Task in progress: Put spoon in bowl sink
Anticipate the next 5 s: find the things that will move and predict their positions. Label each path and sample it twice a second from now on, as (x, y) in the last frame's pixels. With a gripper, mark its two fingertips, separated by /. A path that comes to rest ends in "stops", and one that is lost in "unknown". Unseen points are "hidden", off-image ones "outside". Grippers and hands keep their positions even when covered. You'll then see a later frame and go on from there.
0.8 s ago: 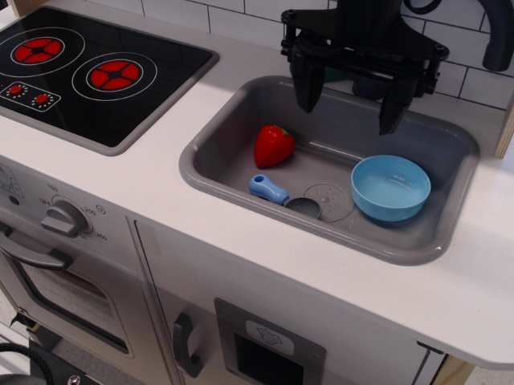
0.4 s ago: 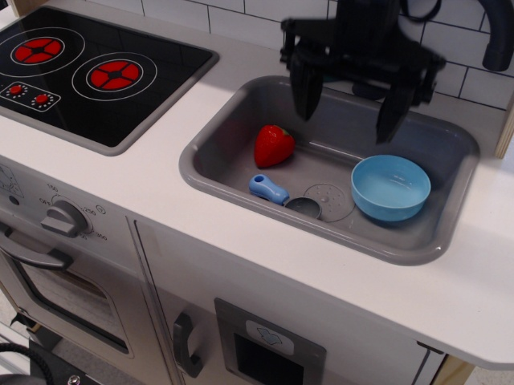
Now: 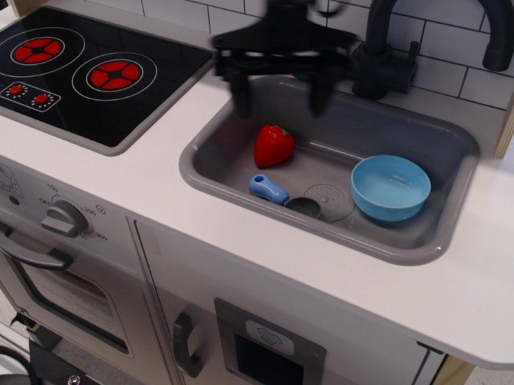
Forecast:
blue-handled gray spoon: (284, 198) (284, 198) (284, 198) (284, 198) (284, 198) (285, 199) (289, 197) (319, 165) (347, 147) (364, 157) (375, 172)
black robot gripper: (243, 116)/(317, 115) (239, 148)/(297, 131) (238, 174)/(283, 147) (242, 189)/(280, 163) (247, 202)/(278, 180) (255, 199)/(274, 184) (262, 197)/(277, 184) (289, 166)/(304, 153) (316, 150)/(330, 136) (328, 159)/(345, 142) (330, 171)/(353, 150)

